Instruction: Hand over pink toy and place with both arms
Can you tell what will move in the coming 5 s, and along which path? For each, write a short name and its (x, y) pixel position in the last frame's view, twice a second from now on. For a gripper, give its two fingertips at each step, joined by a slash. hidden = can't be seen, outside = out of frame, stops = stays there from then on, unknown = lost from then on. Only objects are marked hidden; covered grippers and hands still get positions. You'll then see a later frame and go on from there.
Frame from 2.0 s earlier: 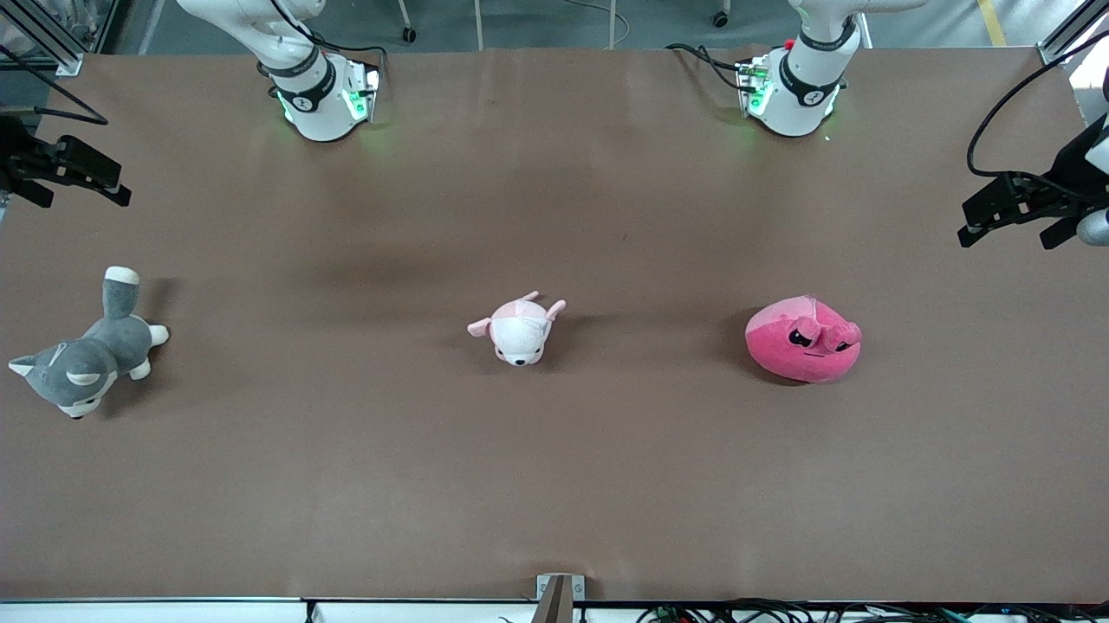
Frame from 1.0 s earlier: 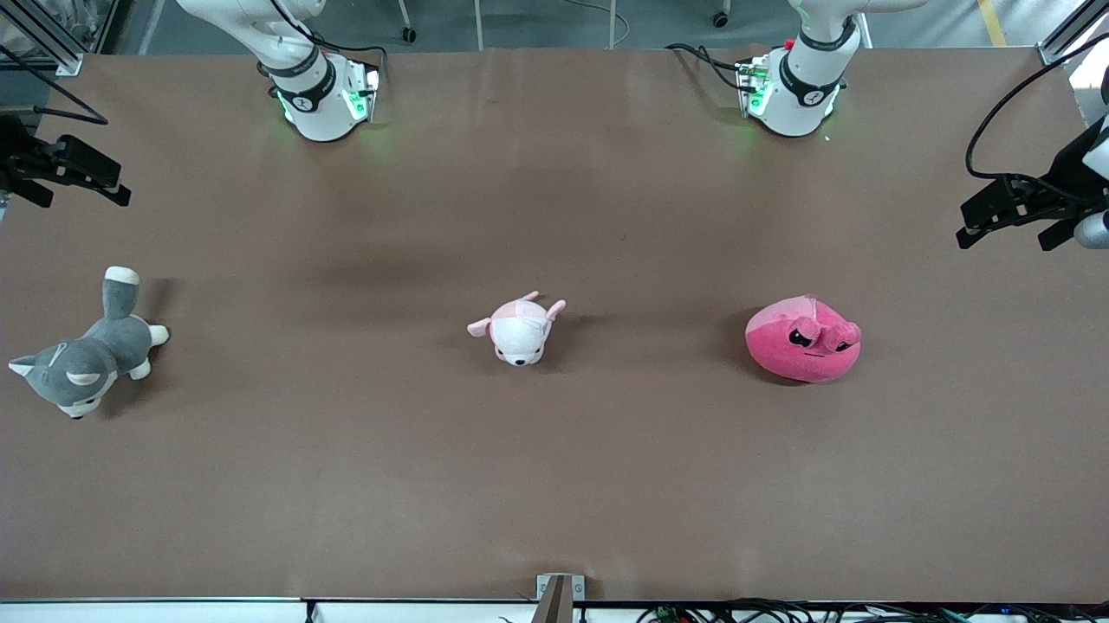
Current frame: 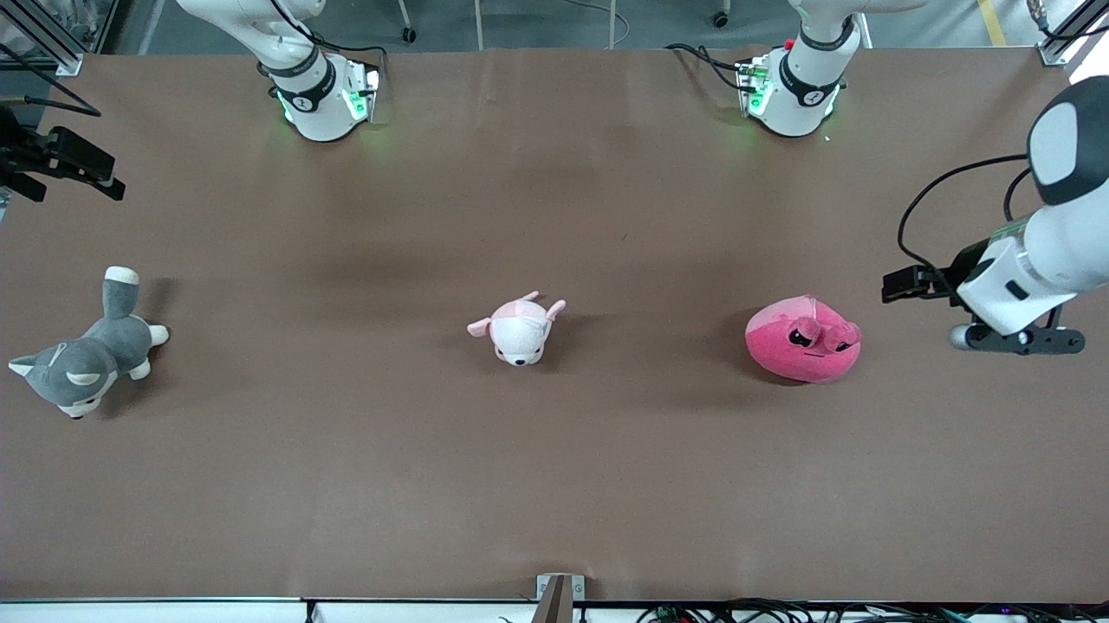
round bright pink plush toy: (802, 339) (802, 339) (802, 339) (802, 339) (802, 339) (802, 339) (802, 344) (786, 349) (712, 317) (630, 294) (548, 269)
robot's left gripper: (886, 297)/(947, 300) (854, 321)/(906, 323) (842, 333)/(887, 335) (828, 340)/(871, 340) (826, 340)/(864, 340) (832, 340)/(853, 340) (836, 341)/(841, 342) (822, 326)/(828, 326) (738, 292)/(744, 292) (632, 258)/(637, 257) (556, 231)/(562, 230)
robot's right gripper: (46, 195)/(120, 194) (55, 210)/(126, 210) (81, 258)/(145, 261) (84, 273)/(150, 275) (99, 269)/(163, 277) (115, 265)/(177, 276) (115, 265)/(177, 276) (119, 265)/(181, 276) (151, 256)/(202, 279) (255, 226)/(296, 268) (364, 210)/(397, 257)

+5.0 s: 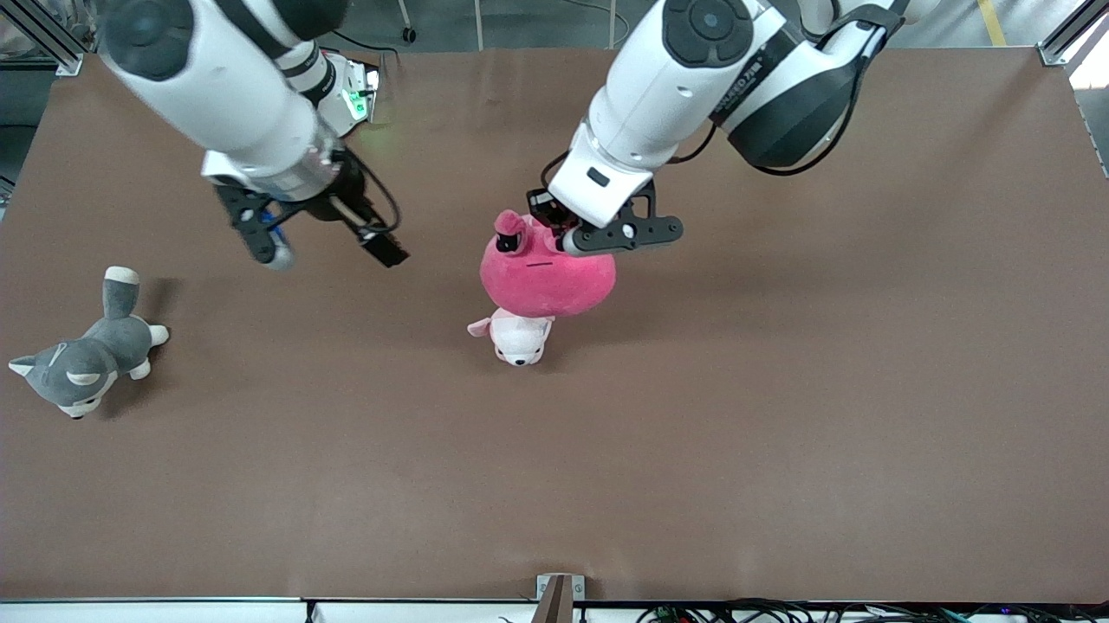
round bright pink plush toy: (548, 268) (532, 262) (527, 265) (532, 263) (521, 263) (479, 266) (437, 269) (400, 280) (364, 292) (330, 303) (314, 306)
robot's left gripper: (555, 230)/(561, 230) (529, 223)/(535, 222) (527, 226)/(533, 225) (526, 226)/(532, 226) (526, 227)/(532, 226) (524, 228)/(530, 227) (507, 221)/(552, 217) (607, 185)/(675, 177) (784, 181)/(857, 183) (851, 205)/(924, 206) (918, 228)/(990, 235)
robot's right gripper: (364, 210)/(398, 257) (444, 203)/(476, 250) (457, 201)/(489, 245) (465, 201)/(495, 241) (479, 227)/(486, 236) (460, 242)/(464, 247) (419, 248)/(423, 253) (311, 280)/(315, 285) (283, 289)/(287, 293) (295, 292)/(298, 296) (247, 290)/(274, 309)

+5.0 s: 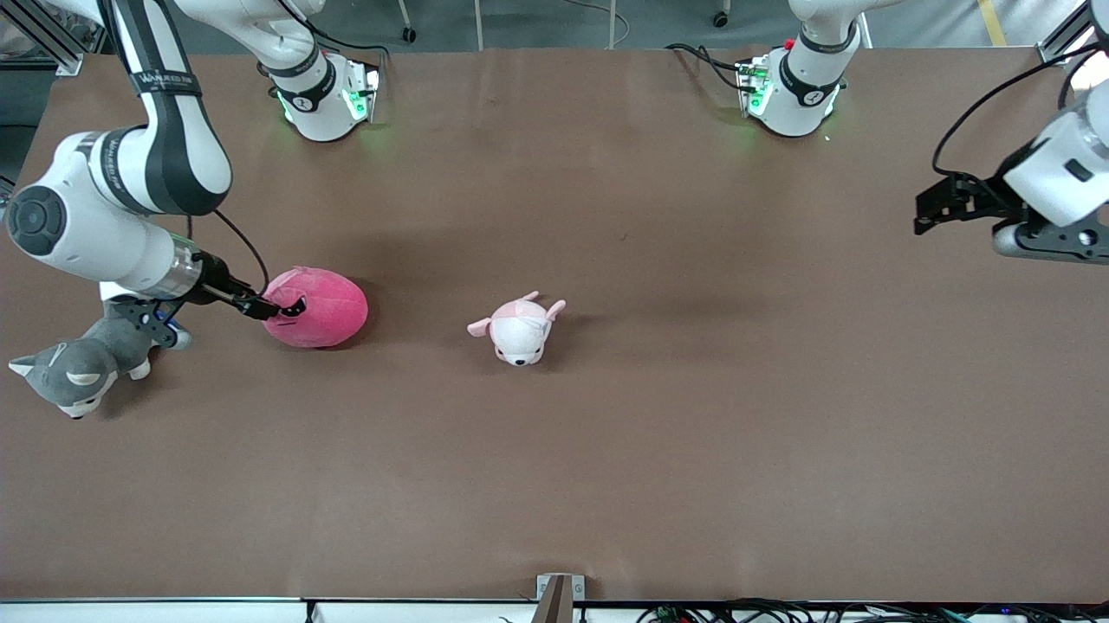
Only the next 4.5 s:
robot's left gripper: (918, 228)/(990, 235) (966, 220)/(1044, 227) (996, 212)/(1078, 217) (994, 218)/(1075, 223) (990, 223)/(1070, 228) (987, 224)/(1066, 230) stops
robot's right gripper: (247, 290)/(274, 309) (154, 298)/(213, 305) (71, 292)/(136, 297) (72, 308)/(137, 311) (106, 293)/(171, 292) (81, 237)/(150, 236) (64, 205)/(135, 205) (62, 203)/(133, 203) (62, 208)/(133, 208) (68, 210)/(138, 208)

